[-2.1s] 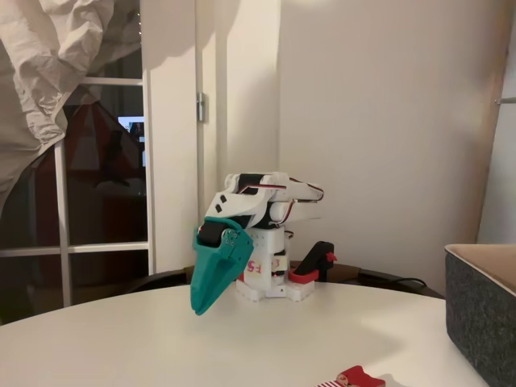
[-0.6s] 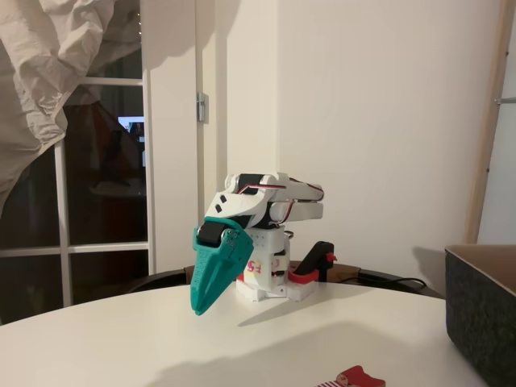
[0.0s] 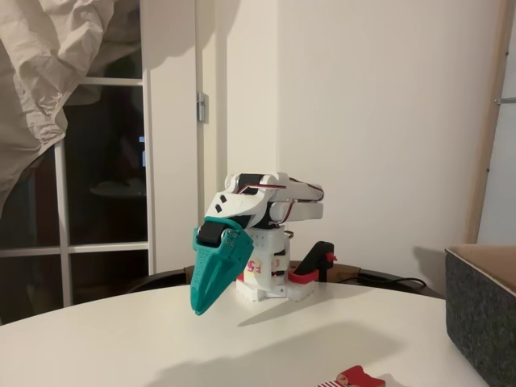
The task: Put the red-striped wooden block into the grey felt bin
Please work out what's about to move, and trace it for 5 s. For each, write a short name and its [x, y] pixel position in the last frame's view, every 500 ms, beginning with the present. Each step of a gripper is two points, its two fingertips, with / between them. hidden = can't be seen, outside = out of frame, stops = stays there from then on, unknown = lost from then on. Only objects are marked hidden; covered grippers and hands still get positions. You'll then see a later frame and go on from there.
teal gripper: [198, 314]/[195, 309] [198, 314]/[195, 309] [193, 310]/[187, 304] [176, 246]/[173, 236] [212, 180]/[227, 159] [281, 196]/[319, 169] [290, 256]/[325, 246] [296, 292]/[333, 301] [317, 319]/[363, 335] [327, 345]/[373, 363] [327, 363]/[363, 373]

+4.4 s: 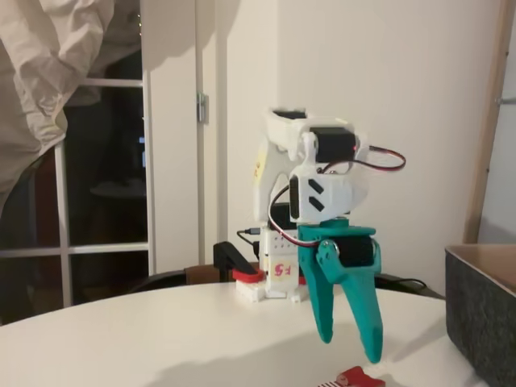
red-striped wooden block: [343, 385] [342, 385] [340, 385] [338, 384] [322, 383] [279, 344] [272, 238] [401, 132] [513, 154] hidden hidden
teal gripper: [327, 342]/[375, 361] [327, 359]/[365, 371] [328, 377]/[355, 381] [329, 385]/[348, 385] [315, 385]/[330, 385] [275, 348]/[282, 348] [269, 248]/[272, 239] [396, 153]/[408, 114] [507, 162]/[512, 123] [479, 176]/[493, 145] [451, 191]/[474, 168]

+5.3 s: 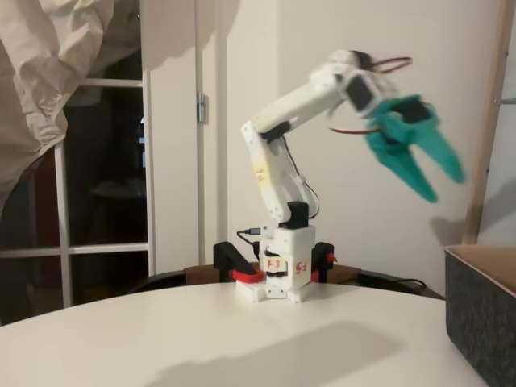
teal gripper: [435, 200]/[462, 181] [357, 234]/[374, 220] [279, 268]/[287, 259] [202, 302]/[199, 298] [186, 306]/[182, 300] [189, 311]/[185, 306] stops

